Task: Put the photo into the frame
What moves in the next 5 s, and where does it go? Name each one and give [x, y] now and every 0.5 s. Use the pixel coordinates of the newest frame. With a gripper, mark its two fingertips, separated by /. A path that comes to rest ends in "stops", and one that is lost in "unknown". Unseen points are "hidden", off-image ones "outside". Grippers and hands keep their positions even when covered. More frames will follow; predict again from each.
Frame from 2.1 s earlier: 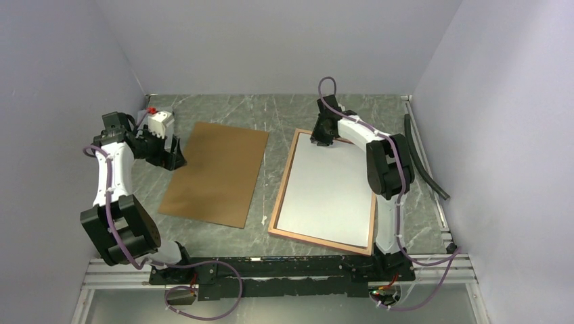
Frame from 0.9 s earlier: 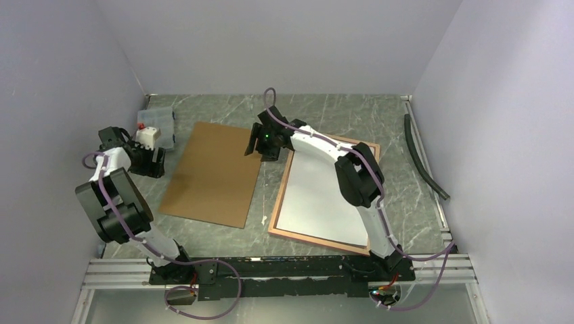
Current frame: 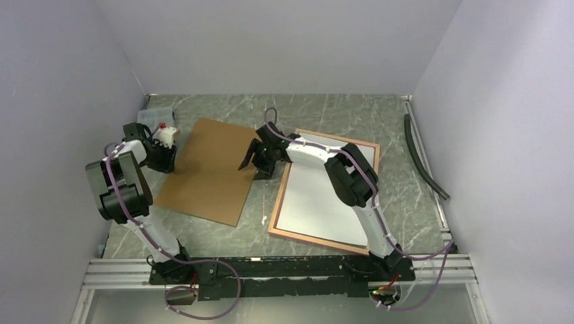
brown backing board: [212, 171] [204, 165] [195, 160] [189, 165] [184, 167] [183, 167] [184, 167] [194, 166] [196, 168] [191, 171] [191, 172]
robot's left gripper: [167, 167]/[175, 170] [173, 166]/[179, 170] [178, 166]/[184, 170] [188, 173]/[192, 176] [139, 160]/[150, 165] [121, 169]/[133, 174] [125, 167]/[136, 171] [139, 166]/[149, 172] [157, 168]/[163, 173] [166, 174]/[171, 178] [153, 166]/[164, 172]
robot's right gripper: [239, 170]/[253, 179] [229, 155]/[240, 167] [222, 146]/[228, 157] [208, 168]/[213, 178] [210, 168]/[214, 173] [213, 170]/[216, 174] [213, 170]/[216, 174] [224, 170]/[226, 173] [222, 166]/[227, 172] [223, 178]/[224, 179] [225, 167]/[225, 167]

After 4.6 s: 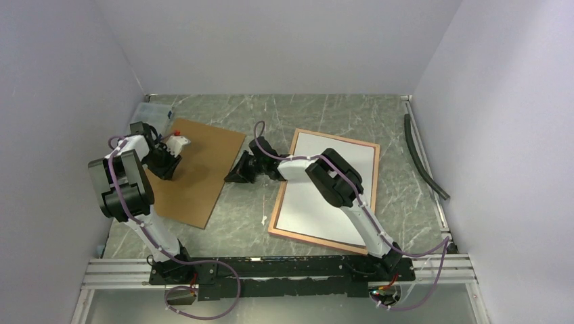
brown backing board: [190, 172] [191, 172] [191, 172] [203, 173] [214, 174] [214, 174] [214, 171] [211, 165] [217, 163] [226, 159] [246, 128]
robot's left gripper: [167, 175]/[172, 179] [139, 161]/[151, 166] [129, 165]/[141, 169] [154, 162]/[163, 168] [167, 166]/[175, 171] [170, 166]/[176, 171] [171, 166]/[177, 171] [180, 168]/[185, 172] [185, 169]/[190, 174] [186, 159]/[199, 172] [195, 138]/[203, 166]
robot's right gripper: [224, 179]/[225, 180] [226, 164]/[226, 164] [232, 166]/[235, 169] [234, 162]/[246, 170] [246, 164]/[267, 171] [238, 168]/[259, 174] [240, 164]/[256, 174] [221, 145]/[226, 153] [228, 155]/[235, 163] [242, 165]/[242, 165] [259, 130]/[260, 130]

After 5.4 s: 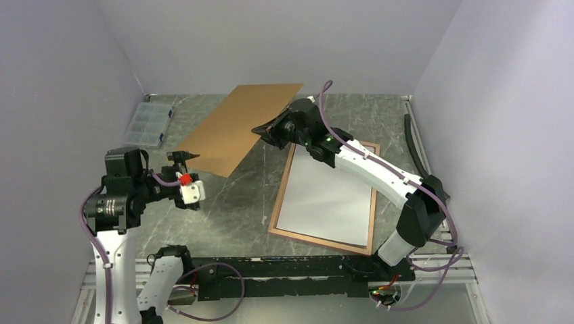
brown backing board: [239, 126] [221, 130] [215, 134] [229, 142] [220, 149] [220, 142] [233, 118] [263, 122] [309, 148] [325, 167] [327, 181]
robot's left gripper: [200, 155]/[207, 186] [204, 154]/[204, 154] [203, 146]/[203, 146] [207, 152]/[207, 152] [208, 157]/[208, 157] [208, 157]/[208, 157] [190, 96]/[205, 126] [180, 90]/[202, 113] [193, 109]/[211, 128] [211, 132]/[223, 146] [225, 138]/[234, 152]
robot's right gripper: [254, 130]/[254, 130] [243, 130]/[243, 130] [235, 133]/[248, 144] [279, 155]/[288, 124] [259, 167]/[261, 144] [249, 156]/[250, 152] [244, 127]/[244, 126] [307, 90]/[308, 90] [348, 127]/[348, 127] [353, 156]/[353, 156] [354, 159]/[354, 159]

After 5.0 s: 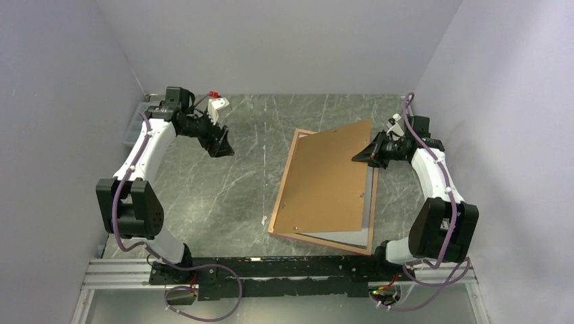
robot's left gripper: [224, 137]/[234, 152] [227, 143]/[235, 156] [229, 144]/[237, 158] [237, 151]/[244, 164] [245, 160]/[251, 174] [246, 161]/[251, 175] [244, 164]/[250, 177] [245, 162]/[251, 175] [245, 163]/[251, 175] [244, 163]/[250, 175] [249, 163]/[256, 173]
robot's right gripper: [354, 159]/[354, 159] [356, 157]/[356, 158] [357, 152]/[358, 153] [355, 159]/[356, 159] [351, 162]/[353, 164] [346, 163]/[366, 174] [352, 163]/[373, 173] [338, 139]/[339, 139] [331, 148]/[331, 148] [302, 149]/[302, 149] [302, 158]/[302, 158]

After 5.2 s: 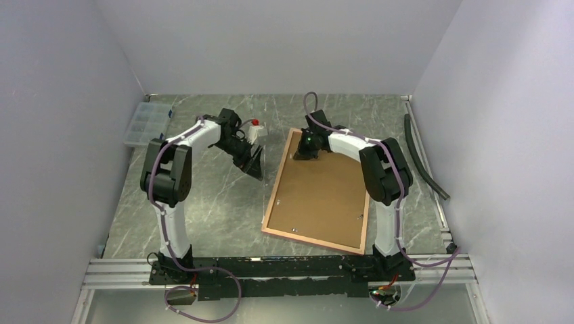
robot's left gripper: [255, 172]/[263, 178] [268, 173]/[273, 176] [275, 169]/[279, 171] [278, 171]/[280, 172] stops

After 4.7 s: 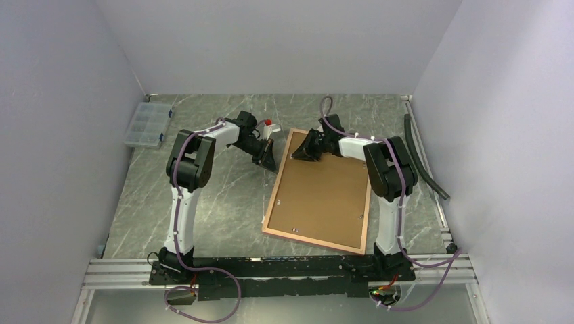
robot's left gripper: [279, 173]/[279, 173] [279, 173]/[279, 173] [279, 173]/[279, 173] [279, 173]/[279, 173] [278, 173]/[278, 173] [277, 174]/[277, 174] [277, 175]/[277, 175] [277, 175]/[277, 175] [277, 175]/[277, 175] [275, 179]/[275, 179] [274, 195]/[277, 196]
robot's right gripper: [293, 155]/[295, 157] [291, 155]/[292, 156] [289, 155]/[290, 156] [289, 155]/[290, 156] [285, 154]/[287, 156] [282, 154]/[284, 157] [281, 156]/[283, 159] [284, 158]/[286, 160] [282, 155]/[284, 157] [285, 163]/[288, 165] [286, 196]/[289, 198]

